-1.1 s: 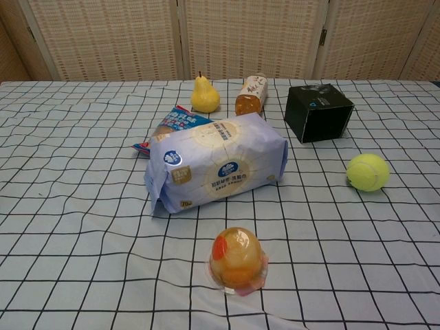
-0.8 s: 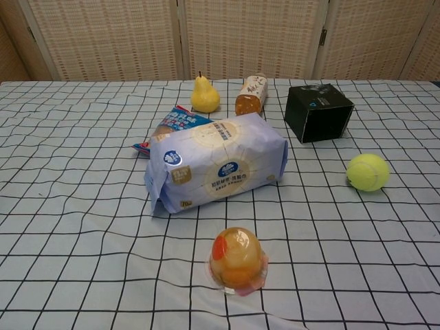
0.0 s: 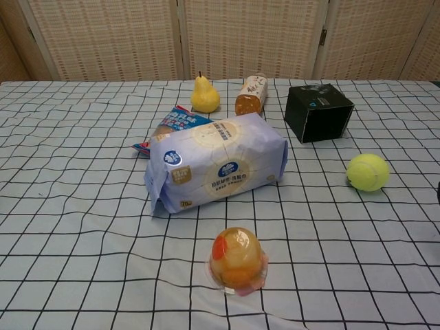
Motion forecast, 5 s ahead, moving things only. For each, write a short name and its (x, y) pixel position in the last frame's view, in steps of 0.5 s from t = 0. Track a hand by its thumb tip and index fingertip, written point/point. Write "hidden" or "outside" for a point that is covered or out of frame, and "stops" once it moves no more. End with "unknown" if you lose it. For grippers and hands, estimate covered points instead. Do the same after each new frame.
yellow tennis ball: (368, 173) (368, 173) (368, 173) (366, 171) (359, 162) (350, 153) (341, 148) (337, 144) (336, 141) (328, 134) (322, 129)
five-fingered robot hand: outside (403, 209)/(397, 215) (403, 209)/(398, 214) (396, 205)/(391, 209) (386, 197)/(380, 202) (375, 189)/(369, 193) (361, 182)/(355, 185) (350, 174)/(346, 175) (348, 172)/(344, 172) (334, 173)/(323, 155) (331, 174)/(321, 146)

